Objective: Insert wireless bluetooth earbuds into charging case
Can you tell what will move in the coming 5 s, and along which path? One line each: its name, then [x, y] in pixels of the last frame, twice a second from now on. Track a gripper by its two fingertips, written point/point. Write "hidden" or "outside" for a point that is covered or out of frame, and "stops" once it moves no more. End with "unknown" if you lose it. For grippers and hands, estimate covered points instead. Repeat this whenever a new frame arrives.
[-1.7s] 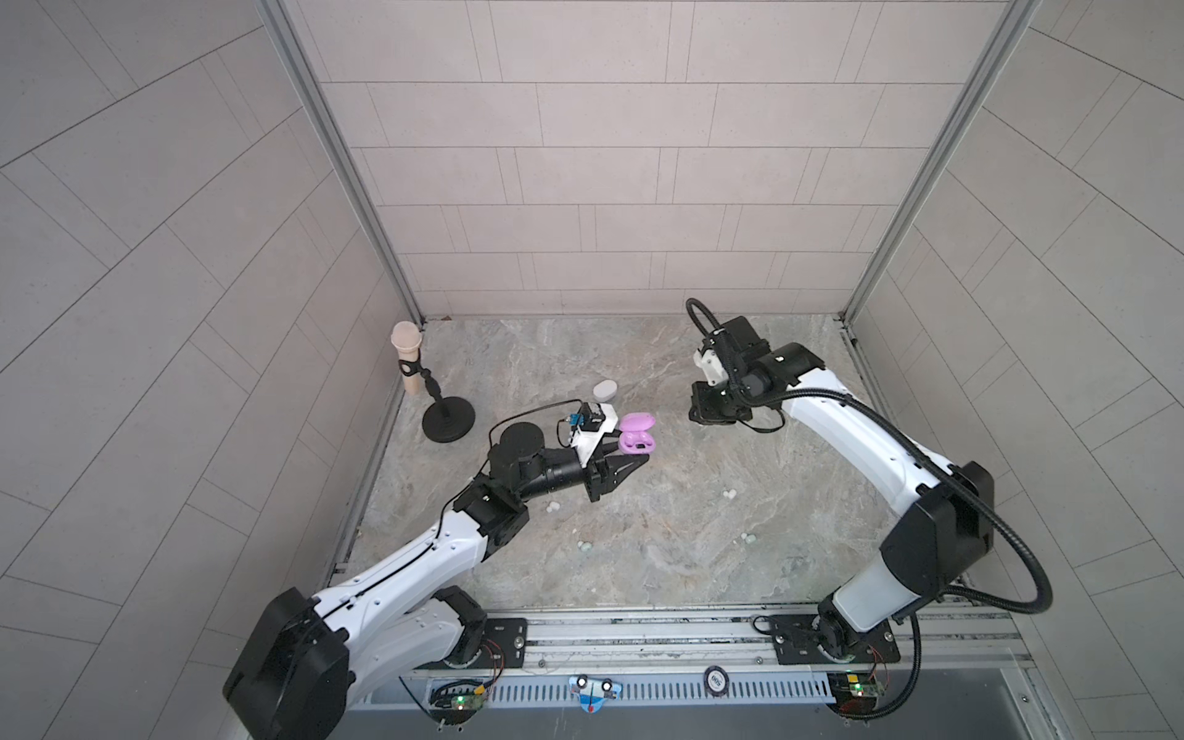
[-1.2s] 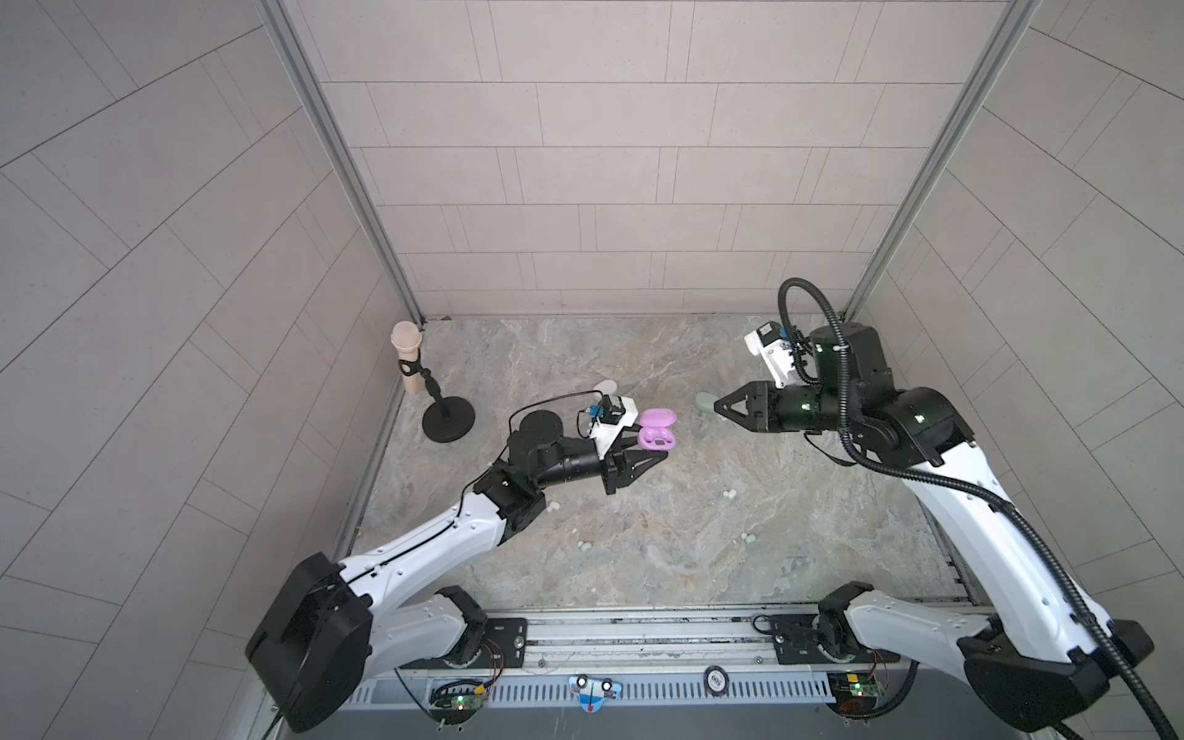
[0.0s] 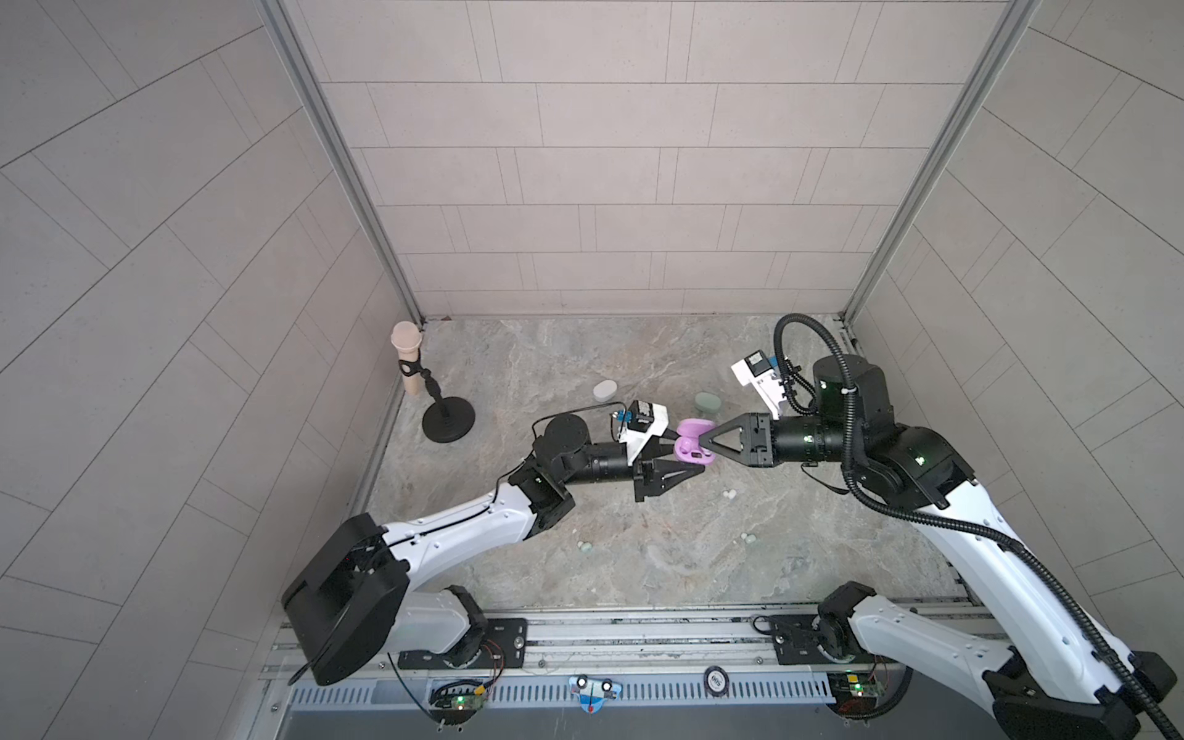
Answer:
pink charging case: [694, 440] [694, 442] [688, 439] [681, 435] [650, 423] [598, 408] [571, 407] stops
pink earbud: [701, 444] [698, 449] [693, 448] [687, 445] [658, 434] [607, 417] [581, 414] stops
left gripper: [705, 468]/[697, 444] [705, 468]/[697, 446] [698, 464]/[691, 443] [690, 459]/[683, 439] [662, 447]/[654, 428] [615, 430]/[604, 413] [590, 426]/[579, 410] stops
right gripper: [699, 442]/[699, 437] [696, 447]/[696, 442] [697, 448]/[697, 443] [698, 449]/[698, 445] [692, 453]/[692, 448] [659, 459]/[658, 452] [614, 452]/[609, 444] [603, 452]/[596, 442] [607, 461]/[598, 449] [622, 471]/[612, 457] [642, 480]/[631, 466]

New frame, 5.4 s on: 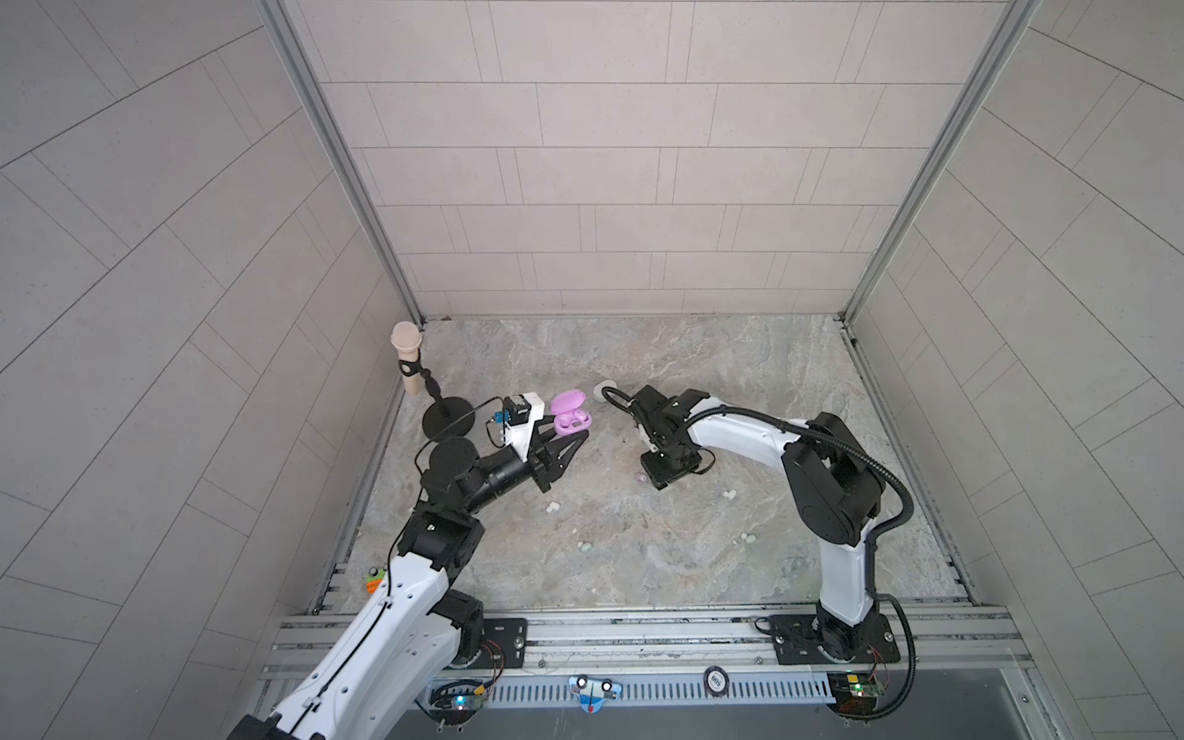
right gripper: [657, 487]/[646, 472] [648, 479]/[639, 464] [645, 474]/[635, 458] [653, 485]/[642, 469] [644, 488]/[633, 472] [642, 487]/[632, 471] [658, 477]/[649, 463] [674, 468]/[667, 454] [674, 468]/[667, 453] [680, 464]/[673, 450] [683, 458]/[676, 444]

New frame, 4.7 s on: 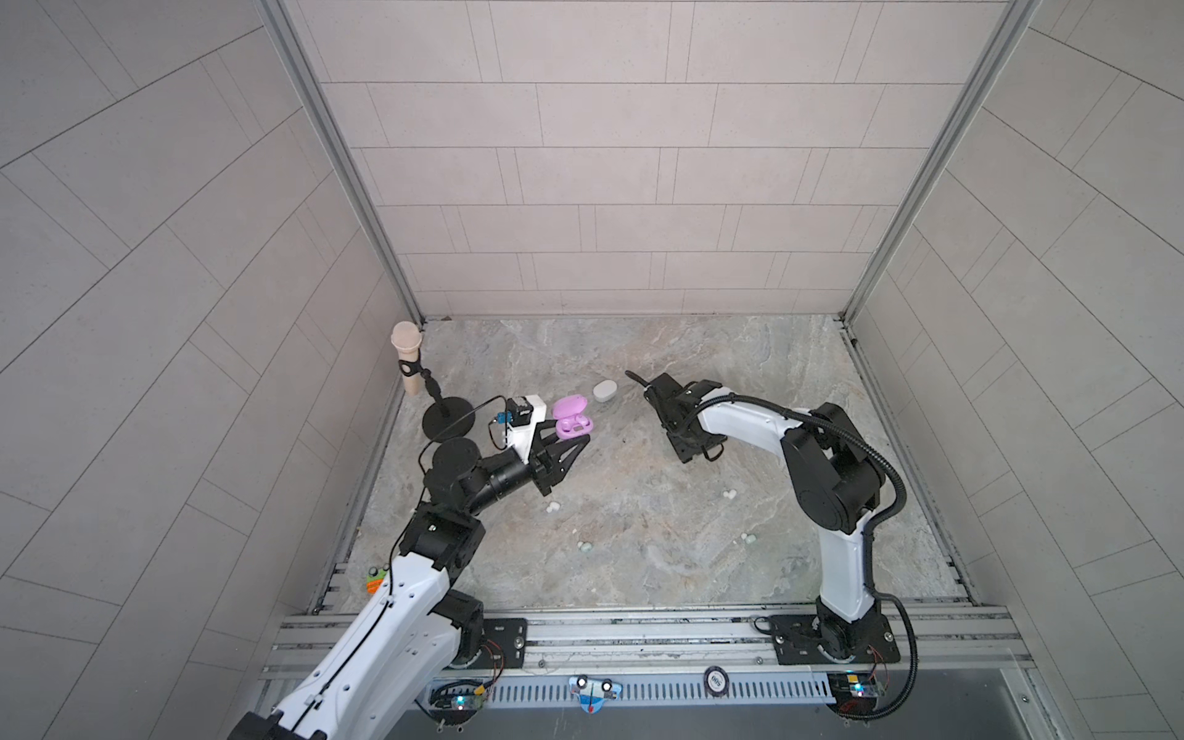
right gripper: [684, 461]/[677, 448] [681, 456]/[676, 442] [678, 451]/[675, 437] [675, 446]/[673, 431] [664, 439]/[662, 424] [666, 435]/[664, 421] [672, 440]/[670, 427] stops

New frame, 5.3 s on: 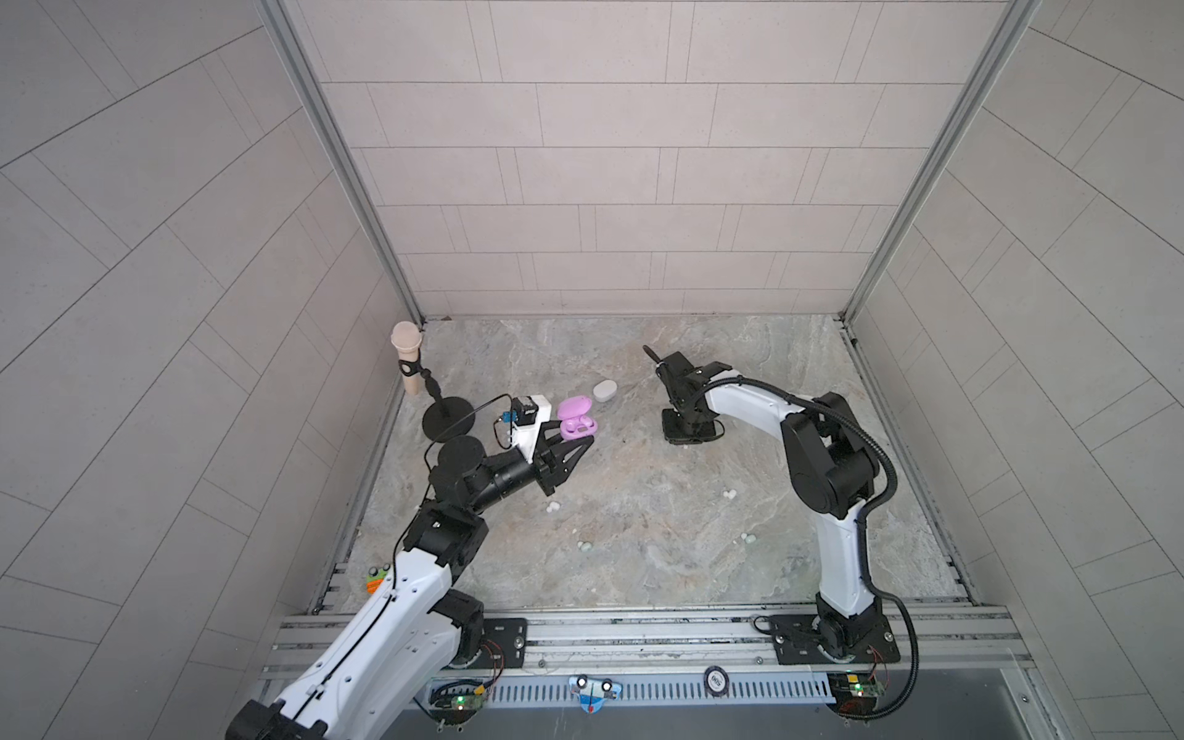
pink charging case: [577, 418] [611, 434] [646, 432] [665, 431] stops
pink earbud: [586, 425] [619, 441] [653, 440] [672, 440] hidden hidden hidden hidden hidden hidden [673, 437]
left gripper: [596, 438]/[585, 422] [627, 457]/[617, 437] [661, 456]/[650, 436] [678, 454]/[667, 433] stops
right gripper: [672, 440]/[670, 435] [693, 431]/[693, 425] [693, 426]/[693, 421] [667, 424]/[667, 418] [658, 425]/[658, 419] [655, 426]/[655, 421] [653, 428]/[653, 422] [650, 429]/[650, 423] [653, 432]/[653, 426] [659, 437]/[659, 431] [675, 422]/[675, 416]

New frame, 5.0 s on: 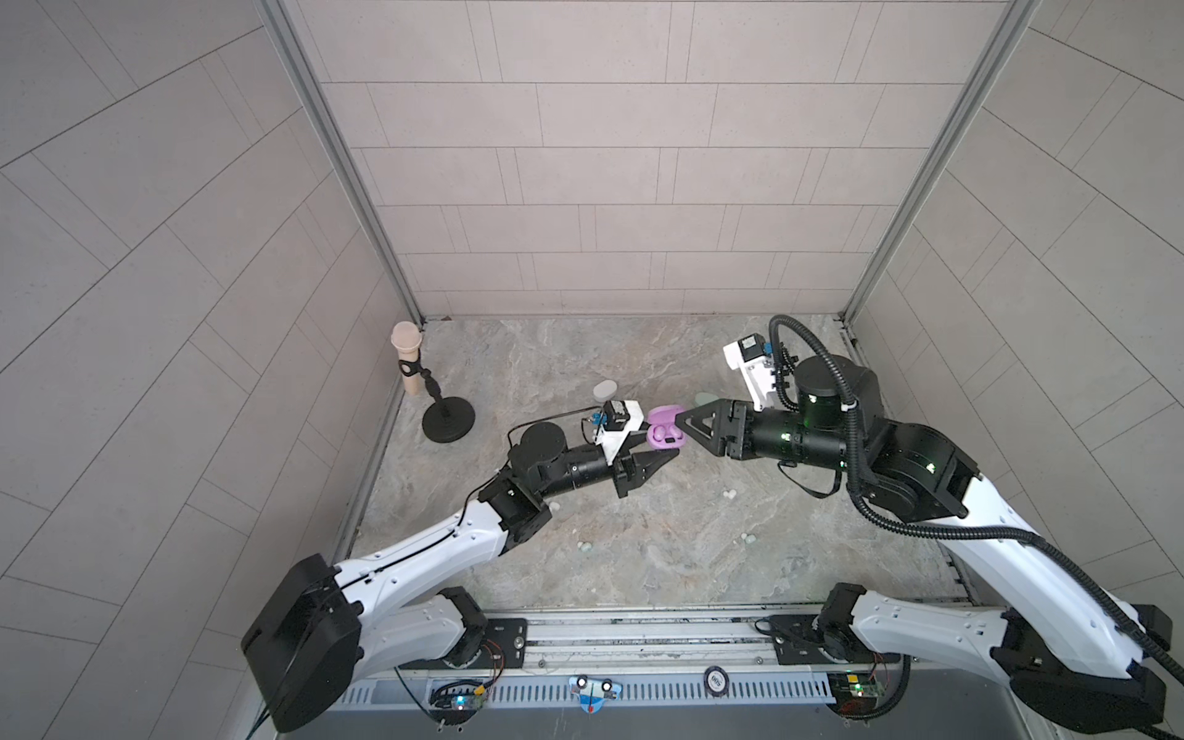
left gripper: [679, 450]/[668, 431] [677, 453]/[666, 433] [679, 458]/[666, 436] [677, 458]/[665, 437] [675, 457]/[664, 437] [673, 457]/[662, 437] [659, 464]/[636, 448] [646, 471]/[610, 460] [639, 473]/[598, 463] stops
right gripper: [675, 422]/[675, 416] [662, 398]/[662, 392] [665, 429]/[665, 421] [660, 441]/[661, 430] [653, 450]/[655, 433] [642, 446]/[642, 433] [664, 474]/[661, 458] [685, 501]/[681, 482] [688, 520]/[683, 500] [701, 501]/[697, 482] [734, 482]/[732, 464]

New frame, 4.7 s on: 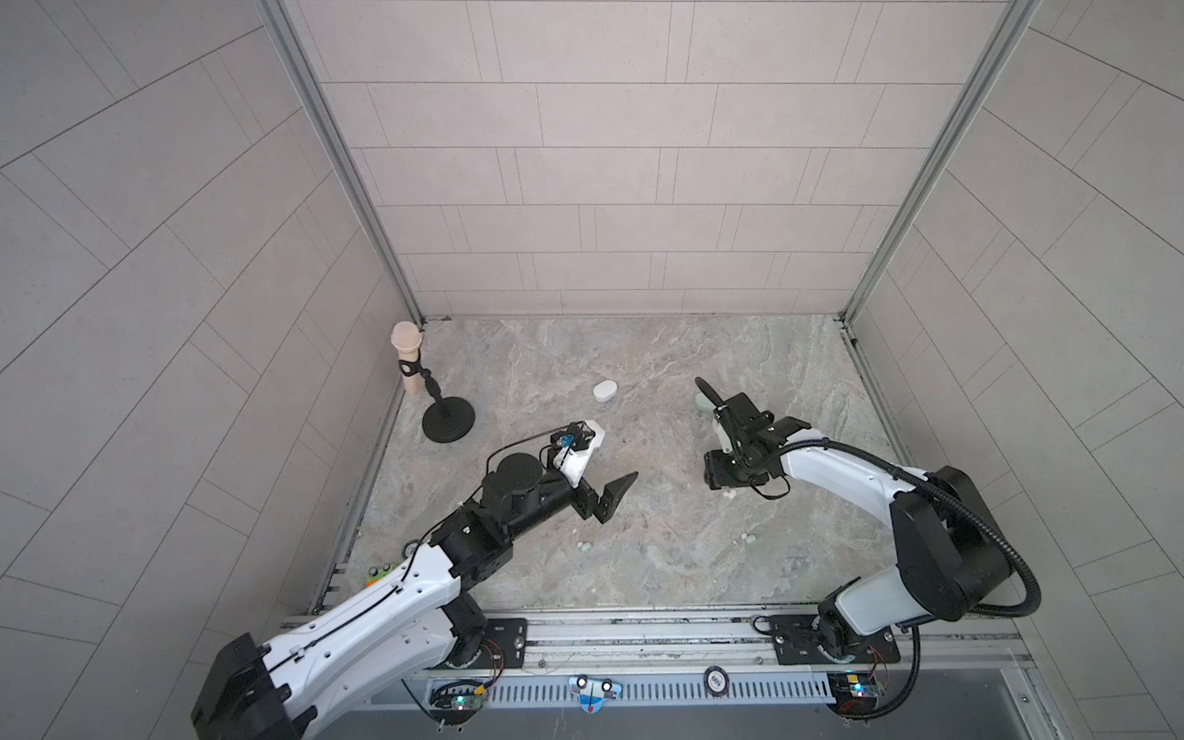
mint green charging case: [707, 401] [707, 401] [707, 401] [707, 401] [707, 401] [707, 401] [707, 401] [707, 401] [707, 403] [708, 409] [713, 428]
right gripper: [712, 487]/[709, 468] [749, 479]/[747, 461] [747, 480]/[746, 457] [737, 451]/[738, 425] [708, 410]/[724, 403] [686, 392]/[718, 405] [687, 393]/[719, 406] [688, 397]/[721, 408] [690, 399]/[722, 410] [693, 406]/[723, 415] [698, 428]/[728, 434]

